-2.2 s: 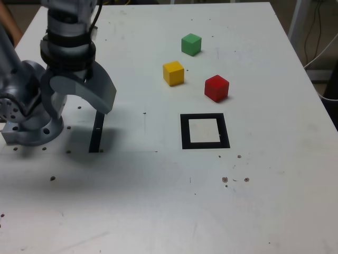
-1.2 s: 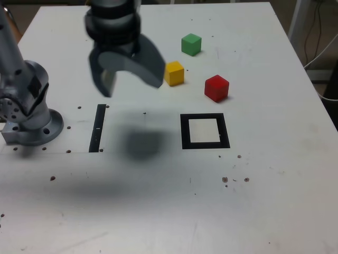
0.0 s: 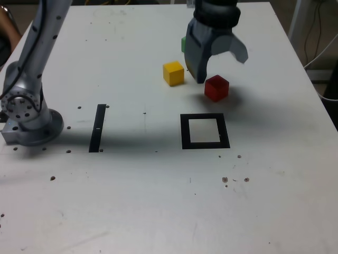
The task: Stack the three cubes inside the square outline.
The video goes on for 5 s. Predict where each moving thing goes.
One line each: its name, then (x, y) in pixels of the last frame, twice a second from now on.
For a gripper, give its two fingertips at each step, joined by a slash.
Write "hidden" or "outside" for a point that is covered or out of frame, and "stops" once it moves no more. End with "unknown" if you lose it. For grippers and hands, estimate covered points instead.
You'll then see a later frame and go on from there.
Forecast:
red cube: (217, 88) (217, 88) (218, 88) (219, 88) (215, 88) (203, 86) (202, 103) (205, 119) (205, 123) stops
gripper: (236, 74)/(199, 77) (239, 90)/(205, 93) (233, 92)/(203, 94) (229, 93)/(205, 94) (228, 93)/(212, 94) (210, 89)/(193, 87) (213, 108)/(195, 106) (213, 121)/(195, 120) (215, 129)/(196, 127) (235, 131)/(191, 128) (224, 83)/(178, 85)

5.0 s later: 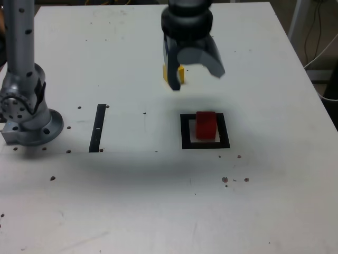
yellow cube: (173, 74) (173, 74) (173, 74) (173, 74) (174, 73) (176, 73) (181, 75) (187, 94) (194, 105) (200, 110) (201, 112)
gripper: (224, 83)/(178, 85) (202, 50)/(162, 53) (194, 65)/(159, 66) (187, 73)/(163, 73) (184, 76)/(165, 76) (177, 76)/(168, 76) (187, 73)/(178, 73) (191, 99)/(179, 98) (198, 110)/(187, 108) (205, 115)/(193, 114) (205, 116)/(192, 114)

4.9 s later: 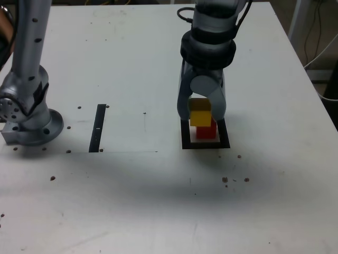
yellow cube: (200, 112) (202, 111) (205, 110) (206, 110) stops
gripper: (205, 117)/(192, 115) (211, 115)/(197, 113) (215, 115)/(198, 113) (241, 119)/(194, 112) (230, 84)/(181, 80) (198, 43)/(157, 43) (210, 28)/(173, 29) (205, 33)/(175, 40) (204, 40)/(179, 47) (203, 45)/(182, 51) (199, 46)/(187, 50)

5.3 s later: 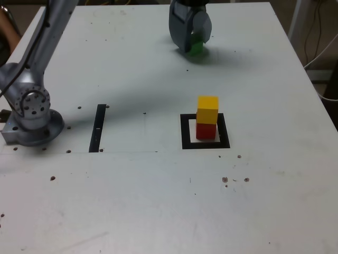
green cube: (194, 45) (191, 57) (189, 69) (192, 81) (203, 87) (208, 92) stops
gripper: (193, 46)/(186, 48) (198, 46)/(192, 47) (200, 61)/(191, 60) (200, 86)/(190, 84) (210, 93)/(200, 92) (212, 94)/(202, 93) (238, 97)/(198, 92) (245, 95)/(195, 90) (228, 73)/(176, 72) (163, 89)/(113, 82) (127, 113)/(79, 99)

